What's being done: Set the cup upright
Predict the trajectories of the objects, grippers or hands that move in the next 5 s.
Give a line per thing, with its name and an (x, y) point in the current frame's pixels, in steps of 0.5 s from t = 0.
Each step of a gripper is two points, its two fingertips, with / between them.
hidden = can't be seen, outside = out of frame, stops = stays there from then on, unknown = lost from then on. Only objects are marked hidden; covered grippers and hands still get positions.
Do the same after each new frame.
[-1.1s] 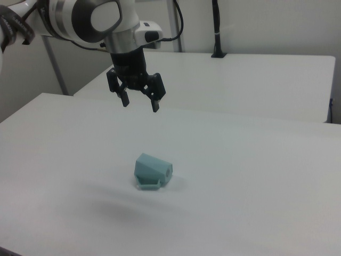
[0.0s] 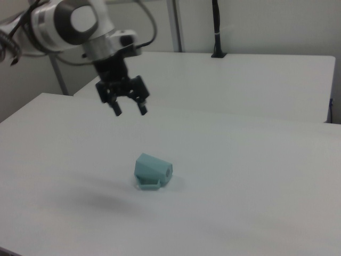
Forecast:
teal mug: (153, 171) (153, 171) (153, 171) (153, 171) (153, 171) (153, 170) (151, 164) (140, 155) (125, 144) (121, 146) (124, 156)
gripper: (144, 112)/(121, 113) (126, 120)/(110, 132) (128, 135)/(118, 152) (136, 148)/(128, 165) (145, 150)/(140, 165) (147, 158)/(145, 161) (148, 157)/(147, 160) (133, 138)/(133, 139) (121, 129)/(120, 129) (132, 147)/(131, 147) (131, 155)/(130, 155)

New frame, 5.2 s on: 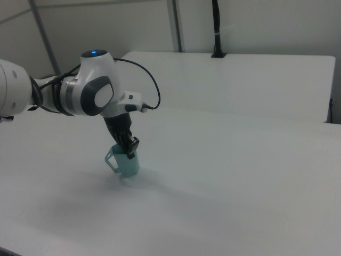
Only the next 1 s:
gripper: (132, 157)/(130, 156) (136, 160)/(125, 152) (138, 138)/(121, 128)

